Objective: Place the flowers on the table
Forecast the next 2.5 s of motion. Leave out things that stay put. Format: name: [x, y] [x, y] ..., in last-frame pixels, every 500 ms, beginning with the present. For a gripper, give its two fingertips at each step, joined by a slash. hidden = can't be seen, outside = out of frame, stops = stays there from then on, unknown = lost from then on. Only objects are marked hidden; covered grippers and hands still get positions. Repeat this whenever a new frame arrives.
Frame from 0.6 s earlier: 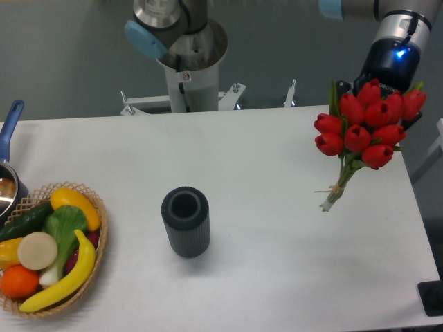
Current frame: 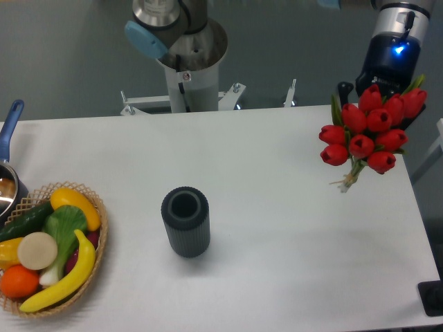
red tulip bouquet: [368, 133] [364, 141] [329, 178] [303, 209] [298, 225] [300, 234]
gripper: [373, 156]/[352, 150] [377, 151]/[356, 149] [341, 180]/[323, 176] [317, 206]/[302, 200] [311, 224]/[296, 216] [328, 226]/[294, 208]

